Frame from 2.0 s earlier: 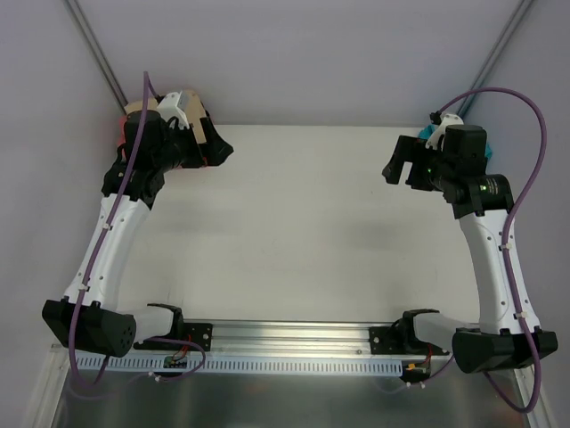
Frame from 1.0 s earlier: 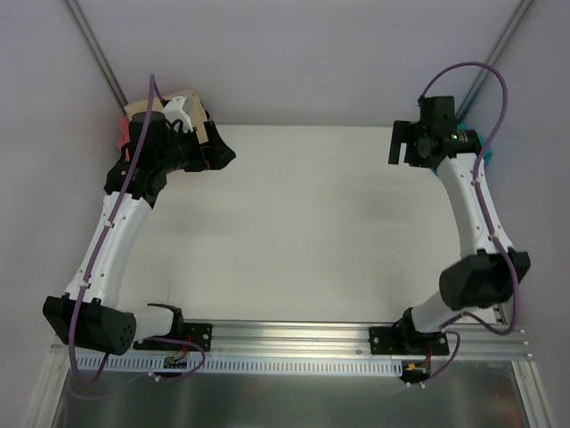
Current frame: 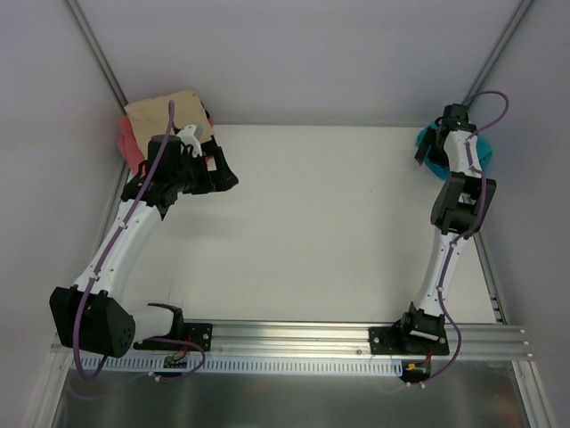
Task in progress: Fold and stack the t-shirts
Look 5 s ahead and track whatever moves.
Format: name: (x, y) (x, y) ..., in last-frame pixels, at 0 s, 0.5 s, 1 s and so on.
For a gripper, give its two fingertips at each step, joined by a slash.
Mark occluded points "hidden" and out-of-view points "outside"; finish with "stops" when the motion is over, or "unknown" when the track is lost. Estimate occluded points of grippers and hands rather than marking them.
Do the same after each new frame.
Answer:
teal t-shirt: (455, 150) (454, 148) (449, 147) (354, 152) (346, 232) (346, 241) stops
robot's left gripper: (209, 182)/(237, 179) (209, 189)/(237, 186) (212, 184)/(239, 181) (224, 177)/(251, 175) (246, 168)/(272, 170) (299, 205)/(324, 209) (288, 226)/(315, 226) (304, 219)/(331, 218) (312, 222)/(339, 222) (306, 215)/(334, 218) (300, 217)/(327, 221)
robot's right gripper: (423, 164)/(449, 174) (434, 164)/(443, 170) (425, 161)/(425, 162) (388, 109)/(388, 109) (393, 167)/(417, 188) (392, 177)/(416, 198) (390, 181)/(413, 202) (389, 186)/(412, 206) (389, 186)/(412, 207) (387, 190)/(409, 211) (386, 190)/(409, 211)

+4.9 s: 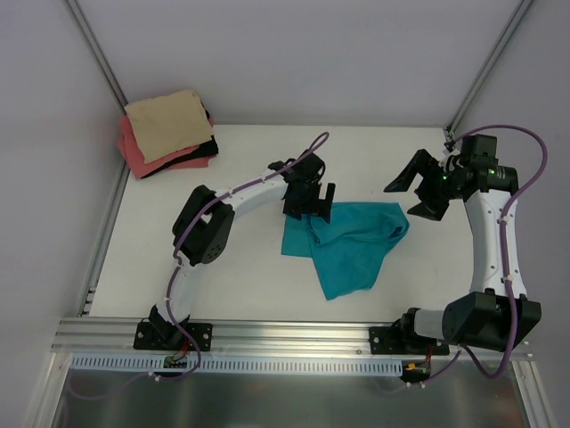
teal t-shirt: (346, 241) (345, 241) (345, 240) (345, 240) (313, 189) (271, 182) (260, 183) (256, 184) (252, 185) (250, 188) (249, 190)
robot's left gripper: (301, 218)/(328, 221) (298, 211)/(323, 215) (304, 217)/(327, 219) (319, 209)/(319, 209) (293, 95)/(294, 95) (279, 98)/(279, 98) (268, 110)/(269, 110) (257, 125)/(257, 125) (247, 127)/(247, 127) (242, 126)/(243, 126) (242, 126)/(243, 126)
robot's right gripper: (386, 190)/(409, 211) (386, 190)/(408, 211) (385, 190)/(407, 211) (385, 189)/(407, 210) (382, 188)/(402, 209) (353, 198)/(372, 216) (297, 185)/(315, 200) (271, 175)/(283, 190) (267, 178)/(267, 178) (274, 181)/(275, 181) (270, 174)/(281, 183)

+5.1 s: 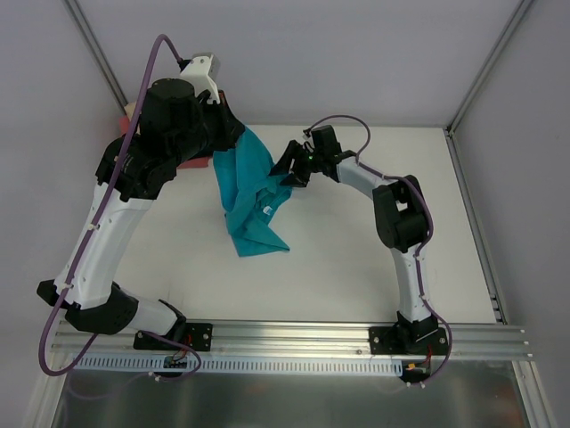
teal t-shirt: (249, 190) (247, 193) (249, 195) (252, 193) (308, 157) (319, 180) (356, 222) (362, 221) (362, 204) (355, 212) (355, 212)
robot's left gripper: (242, 126)/(243, 126) (240, 124)/(240, 124) (241, 126)/(241, 126) (236, 134)/(236, 134) (220, 132)/(221, 132) (206, 152)/(207, 152) (211, 237)/(238, 234) (235, 253)/(257, 249) (243, 241)/(266, 235) (313, 236)/(341, 236) (338, 232)/(365, 248)
robot's right gripper: (270, 174)/(281, 183) (268, 187)/(278, 195) (267, 189)/(267, 189) (298, 161)/(298, 161) (386, 89)/(386, 89) (429, 119)/(429, 119) (416, 165)/(416, 165) (413, 164)/(413, 164) (387, 82)/(407, 97) (396, 138)/(419, 153) (395, 168)/(420, 183)

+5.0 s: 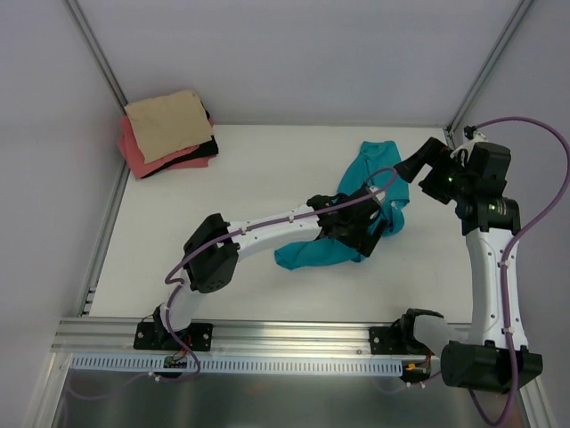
teal t-shirt: (355, 212) (355, 212) (355, 212) (355, 212) (349, 209) (343, 207) stops
robot's left gripper: (341, 232)/(368, 248) (322, 231)/(347, 249) (334, 233)/(360, 249) (343, 234)/(369, 248) (345, 233)/(346, 233) (238, 137)/(270, 144) (275, 169)/(305, 177) (286, 215)/(313, 224) (290, 218)/(309, 224) (294, 210)/(313, 215) (293, 211)/(311, 217)
robot's right gripper: (395, 167)/(420, 182) (394, 176)/(419, 191) (392, 182)/(417, 197) (391, 183)/(416, 198) (388, 187)/(413, 202) (380, 184)/(402, 199) (379, 188)/(403, 203) stops

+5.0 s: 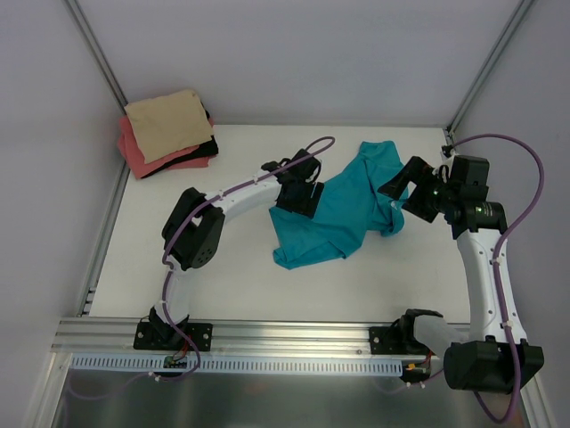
teal t-shirt: (341, 210) (341, 210) (341, 210) (341, 210) (340, 210) (333, 208) (322, 205) (317, 206) (315, 209) (314, 217) (308, 231)
robot's left gripper: (293, 211)/(311, 217) (293, 219)/(311, 226) (293, 219)/(309, 227) (296, 209)/(313, 216) (306, 208)/(307, 209) (301, 208)/(302, 208) (269, 184)/(270, 184) (259, 201)/(260, 201) (260, 206)/(261, 206) (262, 205)/(263, 205) (252, 209)/(253, 209)
robot's right gripper: (380, 189)/(403, 205) (379, 189)/(403, 204) (378, 189)/(401, 204) (376, 189)/(398, 205) (375, 190)/(397, 205) (374, 189)/(396, 205) (367, 151)/(387, 165) (359, 146)/(371, 164) (358, 156)/(363, 169) (363, 194)/(363, 194) (369, 217)/(387, 234)

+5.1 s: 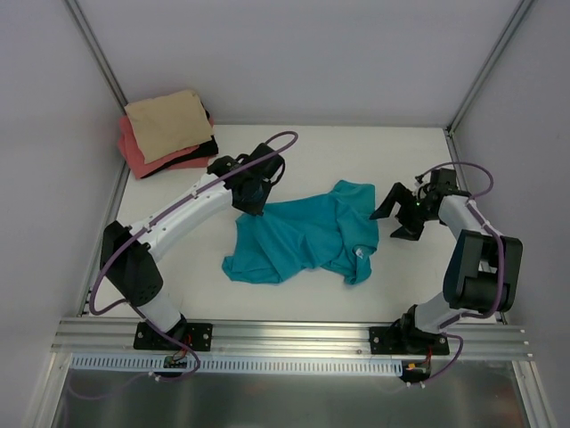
teal t-shirt: (306, 234) (306, 234) (307, 234) (309, 232) (310, 222) (306, 184) (312, 217) (299, 263) (305, 240) (308, 214) (314, 215)
robot's left gripper: (251, 211)/(251, 211) (251, 214)/(251, 214) (254, 216)/(254, 216) (260, 211)/(261, 211) (256, 202)/(256, 202) (193, 147)/(194, 148) (140, 182)/(141, 182) (153, 190)/(154, 190) (225, 169)/(225, 169) (234, 159)/(234, 159) (189, 144)/(221, 146)
robot's right gripper: (371, 217)/(391, 234) (370, 200)/(388, 218) (363, 175)/(376, 192) (362, 185)/(362, 185) (377, 153)/(377, 153) (438, 115)/(438, 115) (493, 190)/(493, 190) (465, 176)/(465, 176) (426, 153)/(426, 153) (399, 134)/(399, 134) (394, 119)/(413, 133)

